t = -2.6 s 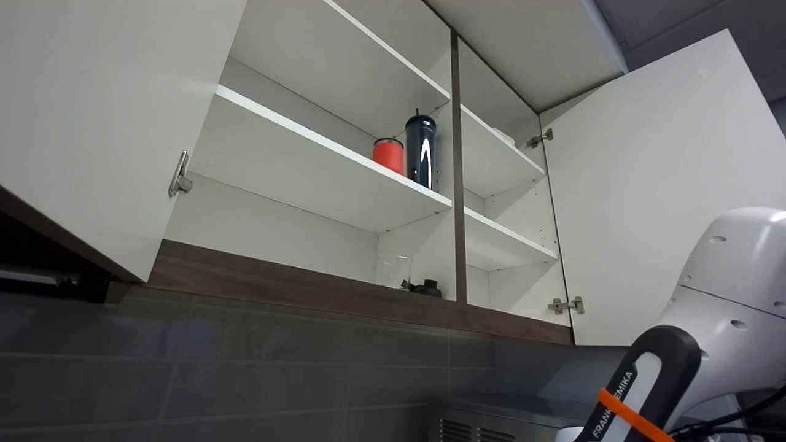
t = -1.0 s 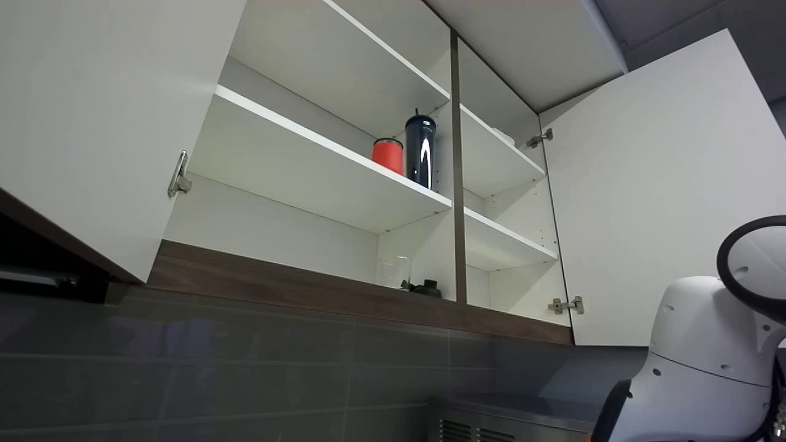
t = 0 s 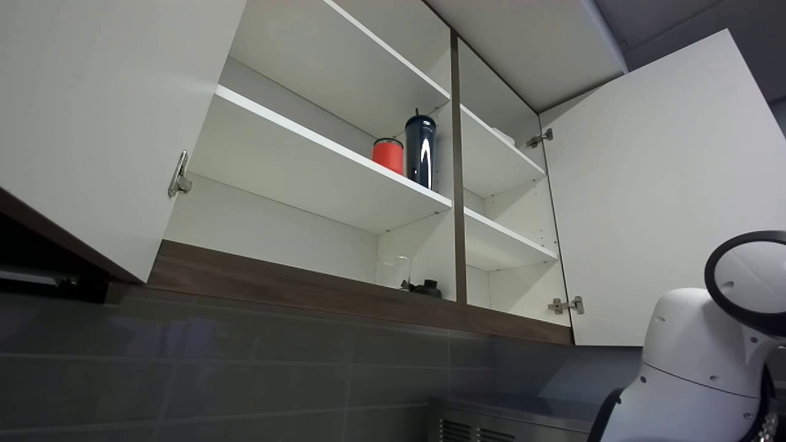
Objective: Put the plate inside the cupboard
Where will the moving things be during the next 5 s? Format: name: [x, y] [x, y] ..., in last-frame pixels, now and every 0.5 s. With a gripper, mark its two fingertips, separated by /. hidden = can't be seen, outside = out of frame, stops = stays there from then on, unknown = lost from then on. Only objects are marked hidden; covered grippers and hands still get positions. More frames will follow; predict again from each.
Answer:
white paper plate: hidden hidden hidden hidden hidden hidden hidden [437, 441] [427, 409] [391, 319] [348, 251]
gripper: outside outside outside outside outside outside outside outside [519, 435]/[519, 433] [472, 336]/[472, 334] [423, 270]/[423, 268]

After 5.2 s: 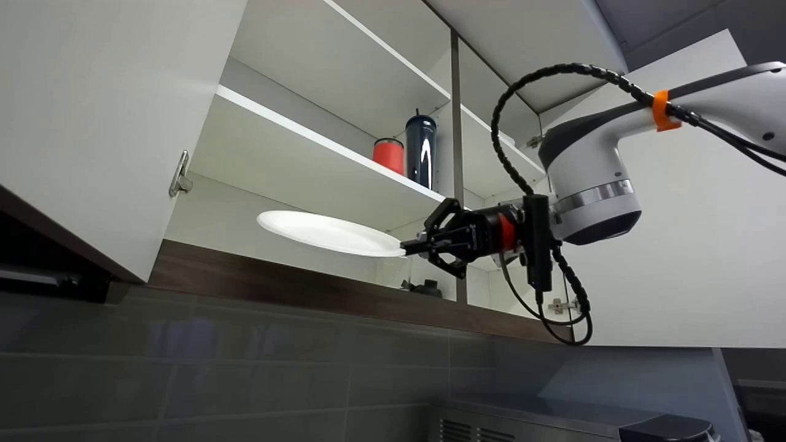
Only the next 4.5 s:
white paper plate: [332, 235] [306, 229] [297, 244] [293, 264] stops
gripper: [402, 255]/[402, 252] [369, 242]/[368, 240] [355, 251]/[355, 249] [346, 264]/[339, 242] [363, 267]/[347, 221] [398, 278]/[376, 236] [454, 307]/[436, 277] [522, 350]/[517, 343] [581, 406]/[584, 410] [603, 440]/outside

